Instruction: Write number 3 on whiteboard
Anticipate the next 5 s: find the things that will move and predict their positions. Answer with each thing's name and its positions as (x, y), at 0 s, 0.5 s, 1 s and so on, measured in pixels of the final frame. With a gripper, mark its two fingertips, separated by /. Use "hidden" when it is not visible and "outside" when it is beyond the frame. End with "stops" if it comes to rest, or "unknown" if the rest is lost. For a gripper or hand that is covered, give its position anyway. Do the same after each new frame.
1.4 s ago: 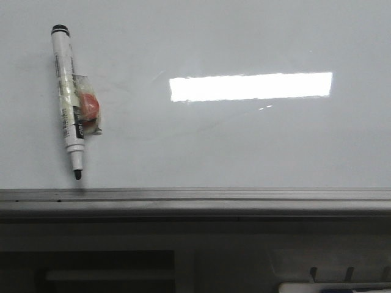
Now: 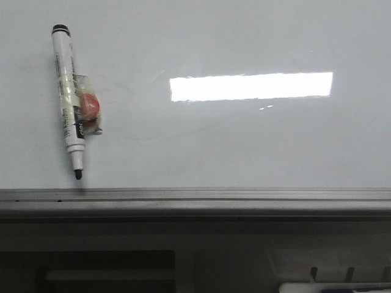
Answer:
white marker with taped red magnet: (72, 102) (72, 102) (72, 102) (72, 102) (72, 102) (72, 102) (73, 102) (82, 101) (108, 93) (150, 76) (145, 95)
left gripper: outside outside outside outside outside (85, 102)/(38, 123) (104, 137)/(60, 141) (106, 148)/(73, 140) (109, 158)/(85, 140) (126, 164)/(110, 125) (118, 176)/(103, 138)
right gripper: outside outside outside outside outside outside outside outside outside (321, 105)/(336, 76) (240, 104)/(257, 87)

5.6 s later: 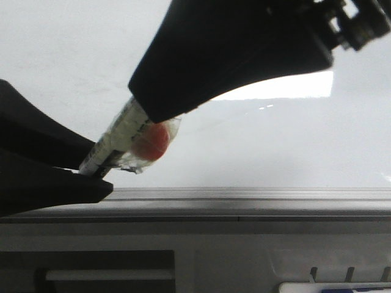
white marker with taped red magnet: (139, 117) (121, 71) (131, 40) (160, 21) (188, 2) (191, 33) (203, 53) (145, 116) (148, 61) (141, 56) (129, 53)
left gripper: (109, 190)/(95, 153) (82, 147)/(66, 92) (57, 112)/(42, 62) (34, 83)/(21, 53) (10, 54)/(0, 43) (10, 54)/(0, 43) (10, 54)/(0, 43) (10, 61)/(0, 46) (52, 93)/(34, 50) (111, 122)/(92, 72) (111, 112)/(94, 86)
right gripper: (142, 104)/(162, 101) (126, 49)/(149, 47) outside outside outside (202, 22)/(221, 16) (217, 40)/(236, 34) (153, 109)/(171, 100) (162, 46)/(185, 39) (155, 36)/(181, 30) (138, 24)/(163, 20)

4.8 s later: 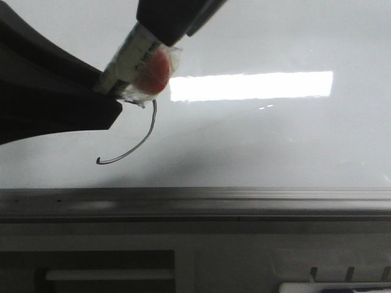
white marker with taped red magnet: (142, 54) (109, 52) (62, 69) (39, 86) (40, 91) (43, 93) stops
left gripper: (117, 114)/(103, 82) (102, 109)/(82, 91) (67, 115)/(43, 106) (48, 124)/(22, 118) (33, 89)/(14, 87) (8, 27)/(2, 30) outside outside outside outside outside
right gripper: (153, 34)/(180, 27) (115, 10)/(139, 8) outside outside outside outside outside outside outside outside outside

